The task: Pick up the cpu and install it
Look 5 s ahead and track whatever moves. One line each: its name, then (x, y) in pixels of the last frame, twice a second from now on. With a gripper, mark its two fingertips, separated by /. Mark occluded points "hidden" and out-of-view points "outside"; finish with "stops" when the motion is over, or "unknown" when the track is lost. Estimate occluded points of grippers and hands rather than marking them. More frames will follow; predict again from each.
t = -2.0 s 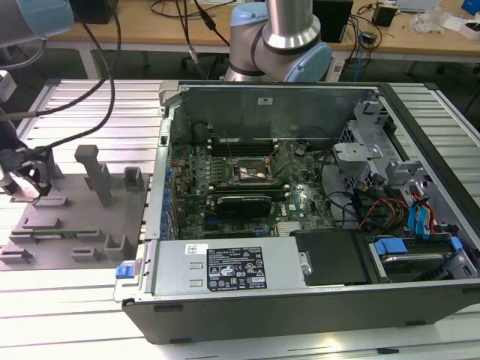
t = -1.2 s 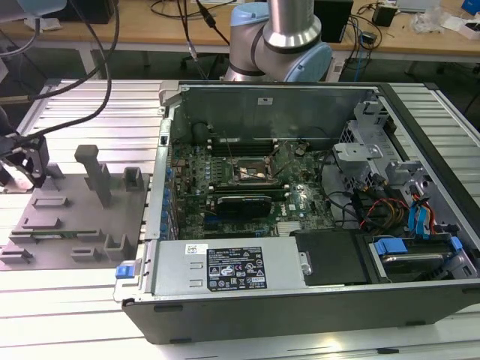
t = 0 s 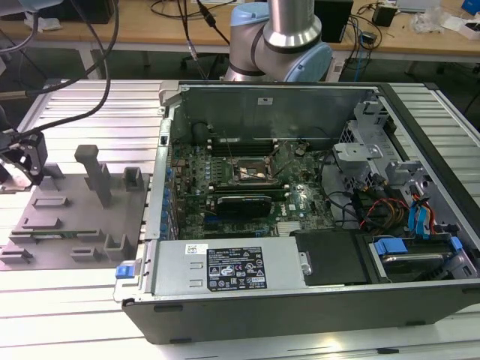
silver square CPU: (14, 179) (11, 176) (10, 173) (9, 171) (8, 170) (7, 168) (7, 167) (7, 166) (7, 166) (6, 164) (5, 161)
gripper: (38, 181)/(8, 180) (36, 178)/(6, 177) (34, 175)/(4, 175) (34, 175)/(4, 174) (33, 173)/(3, 172) (33, 172)/(2, 171) (33, 171)/(2, 170) (33, 171)/(2, 170) (32, 170)/(2, 169) (31, 167)/(0, 166) (30, 164)/outside

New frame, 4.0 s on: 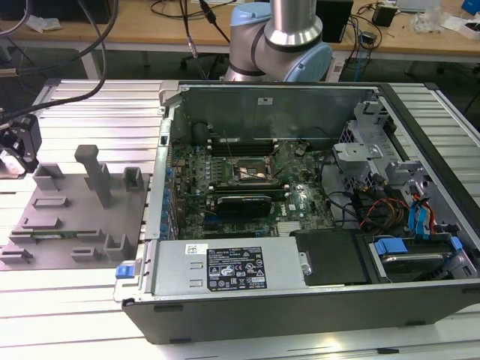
silver square CPU: (7, 166) (6, 164) (5, 161) (4, 159) (3, 155) (1, 152) hidden hidden hidden hidden hidden
gripper: (32, 170)/(2, 169) (31, 167)/(0, 166) (30, 164)/outside (29, 162)/outside (28, 159)/outside (26, 156)/outside (24, 152)/outside (22, 148)/outside (18, 141)/outside (15, 136)/outside (9, 128)/outside

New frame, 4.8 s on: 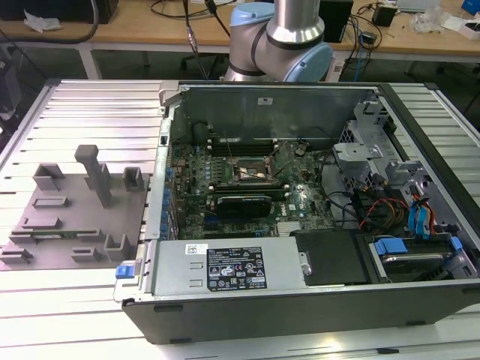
gripper: (11, 130)/outside (6, 123)/outside (2, 116)/outside outside outside outside outside outside (11, 93)/outside (25, 93)/outside (38, 93)/outside

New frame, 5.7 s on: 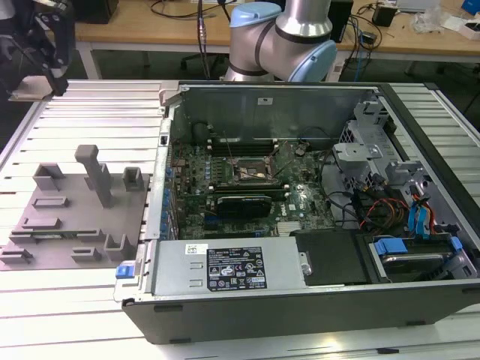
silver square CPU: (32, 88) (48, 88) (63, 88) (76, 88) (87, 88) (99, 88) (110, 88) (129, 89) (153, 89) (176, 89) (198, 89)
gripper: (64, 94)/(25, 92) (78, 94)/(39, 92) (91, 94)/(53, 92) (104, 94)/(66, 93) (113, 95)/(76, 93) (119, 95)/(82, 93) (134, 95)/(96, 93) (152, 95)/(115, 93) (174, 96)/(137, 94) (196, 96)/(160, 94) (220, 96)/(184, 94)

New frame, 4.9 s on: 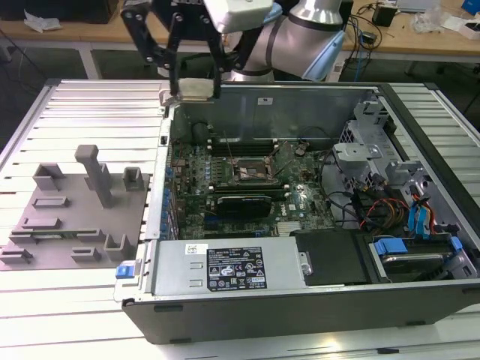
silver square CPU: (195, 89) (212, 90) (228, 91) (242, 92) (256, 93) (270, 94) (281, 97) (280, 104) (278, 112) (277, 119) (276, 125)
gripper: (216, 96)/(180, 94) (233, 97)/(197, 94) (253, 97)/(218, 95) (276, 97)/(241, 95) (292, 97)/(258, 95) (297, 98)/(263, 95) (296, 105)/(262, 102) (294, 113)/(261, 111) (292, 120)/(260, 118) (290, 127)/(259, 125) (289, 133)/(258, 131)

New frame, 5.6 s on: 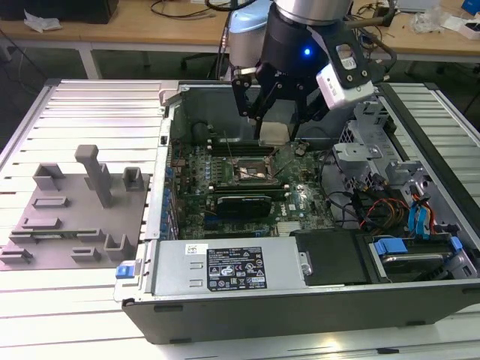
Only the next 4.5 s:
silver square CPU: (274, 133) (272, 140) (271, 146) (270, 150) (269, 155) (268, 160) (265, 157) (263, 153) (260, 151) (258, 151)
gripper: (287, 140)/(257, 139) (286, 146)/(256, 144) (284, 153)/(255, 151) (282, 160)/(254, 158) (281, 164)/(254, 162) (279, 164)/(252, 162) (276, 161)/(251, 160) (274, 156)/(249, 155) (270, 155)/(247, 154) (268, 155)/(245, 155)

